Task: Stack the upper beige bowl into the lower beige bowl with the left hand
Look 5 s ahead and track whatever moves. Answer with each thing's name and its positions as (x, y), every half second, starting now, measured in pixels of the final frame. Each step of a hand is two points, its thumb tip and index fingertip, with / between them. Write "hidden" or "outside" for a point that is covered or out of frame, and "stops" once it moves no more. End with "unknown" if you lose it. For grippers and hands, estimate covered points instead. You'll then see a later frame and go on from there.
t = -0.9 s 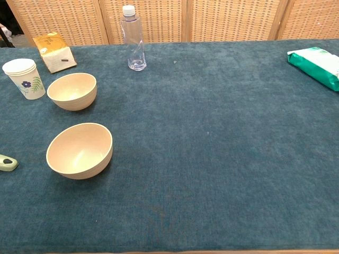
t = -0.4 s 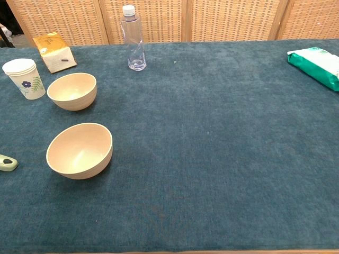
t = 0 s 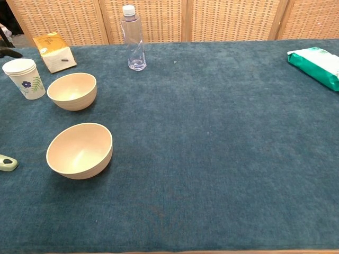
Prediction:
beige bowl: (72, 92) (72, 92) (72, 92) (68, 86) (70, 77) (55, 100) (52, 123) (65, 133) (76, 143) (77, 146) (77, 147)
black and white robot hand: (0, 101)/(22, 56) (34, 111)/(52, 81) (53, 109)/(63, 94) (56, 103)/(56, 98) (55, 96)/(54, 92) (29, 122)/(29, 119) (24, 146)/(24, 143) (38, 154)/(39, 152) (45, 159)/(53, 153) (26, 167)/(63, 124) (1, 199)/(54, 142)

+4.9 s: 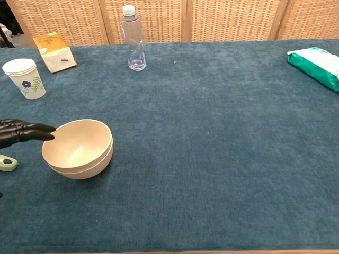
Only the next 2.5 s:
black and white robot hand: (2, 195)/(55, 138) (0, 210)/(52, 154) (0, 214)/(55, 158) (0, 206)/(49, 150) (0, 190)/(38, 135) outside

